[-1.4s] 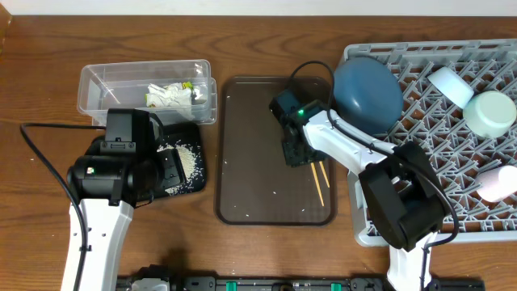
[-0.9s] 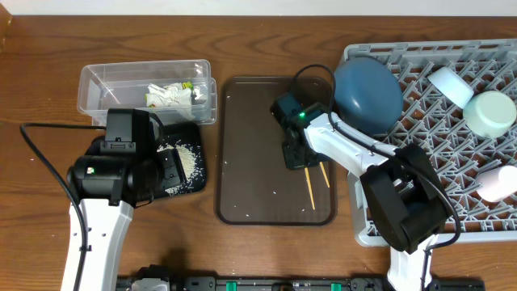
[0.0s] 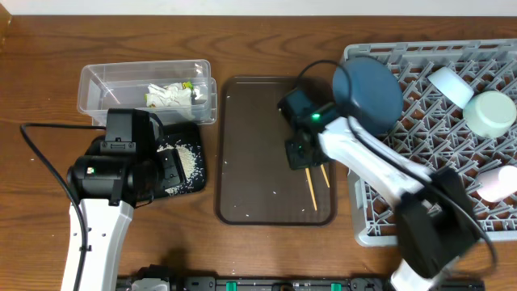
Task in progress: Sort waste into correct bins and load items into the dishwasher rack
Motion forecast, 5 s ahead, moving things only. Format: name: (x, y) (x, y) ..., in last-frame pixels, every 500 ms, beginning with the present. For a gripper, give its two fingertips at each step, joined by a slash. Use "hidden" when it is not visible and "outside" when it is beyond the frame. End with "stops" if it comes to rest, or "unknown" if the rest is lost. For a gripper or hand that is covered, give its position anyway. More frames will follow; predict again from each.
wooden chopstick: (307, 167) (349, 163) (391, 158) (411, 158) (416, 162) (420, 166) (416, 170) (414, 169) stops
robot's right gripper: (305, 160)/(305, 160) (358, 148)/(358, 148) (399, 149)/(399, 149) (413, 163)/(413, 163) (419, 161)/(419, 161) (418, 158)/(418, 158) (413, 163)/(415, 162) (410, 159)/(425, 158) (398, 149)/(411, 149) (339, 123)/(354, 119) (306, 143)/(320, 137)

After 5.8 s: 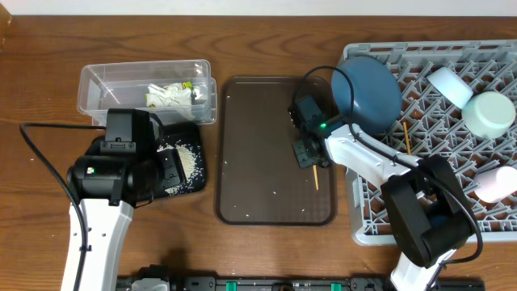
wooden chopstick: (412, 168) (412, 168) (412, 168) (412, 168) (412, 168) (412, 168) (412, 168) (409, 168) (404, 167) (399, 166) (397, 166)
wooden chopstick: (312, 147) (310, 148) (319, 139) (336, 123) (399, 129) (406, 140) (413, 151) (411, 156) (404, 158) (396, 160) (394, 161)
robot's left gripper: (153, 176)/(180, 168) (153, 176)/(180, 168) (153, 176)/(180, 168) (153, 176)/(180, 168) (153, 176)/(180, 168) (153, 176)/(180, 168) (153, 176)/(180, 168) (153, 176)/(180, 168) (153, 176)/(180, 168) (162, 171)/(189, 166) (169, 169)/(196, 166)
robot's right gripper: (309, 154)/(314, 153) (311, 155)/(311, 155) (311, 162)/(311, 162) (344, 135)/(344, 135) (400, 141)/(400, 141) (413, 153)/(413, 153) (416, 155)/(416, 155) (411, 160)/(419, 160) (407, 159)/(425, 159) (403, 159)/(414, 159) (397, 150)/(399, 150)

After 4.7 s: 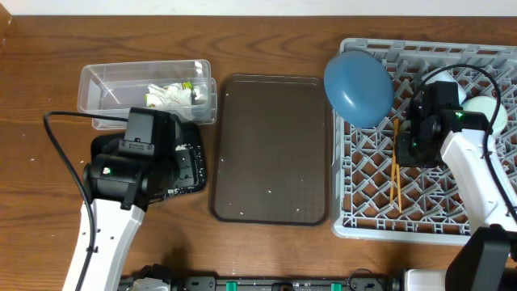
robot's left gripper: (169, 169)/(196, 166) (169, 169)/(197, 166) (171, 169)/(198, 166) (171, 169)/(198, 166) (171, 169)/(198, 166) (171, 169)/(198, 166) (171, 167)/(198, 165) (178, 161)/(204, 162) (175, 182)/(201, 183) (164, 172)/(193, 174) (149, 179)/(194, 182)
robot's right gripper: (402, 157)/(411, 158) (383, 142)/(383, 142) (325, 156)/(325, 156) (335, 169)/(335, 169) (343, 165)/(343, 165) (343, 158)/(343, 158) (356, 133)/(368, 134) (365, 122)/(395, 124) (394, 145)/(415, 150) (398, 158)/(424, 162) (395, 176)/(439, 185)

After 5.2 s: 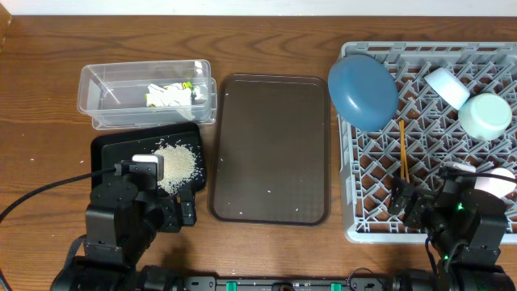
robot's right gripper: (393, 180)/(438, 189) (391, 188)/(435, 198) (387, 204)/(431, 211) (384, 179)/(430, 178) (376, 167)/(423, 160) (377, 168)/(423, 162) (382, 165)/(428, 164) stops

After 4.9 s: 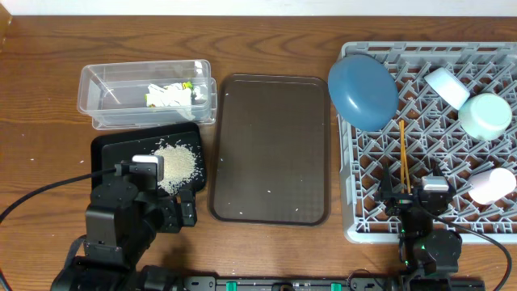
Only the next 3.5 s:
robot's left gripper: (148, 181)/(194, 184) (145, 186)/(188, 186) (149, 164)/(192, 165) (150, 160)/(193, 163) (154, 164)/(196, 167) stops

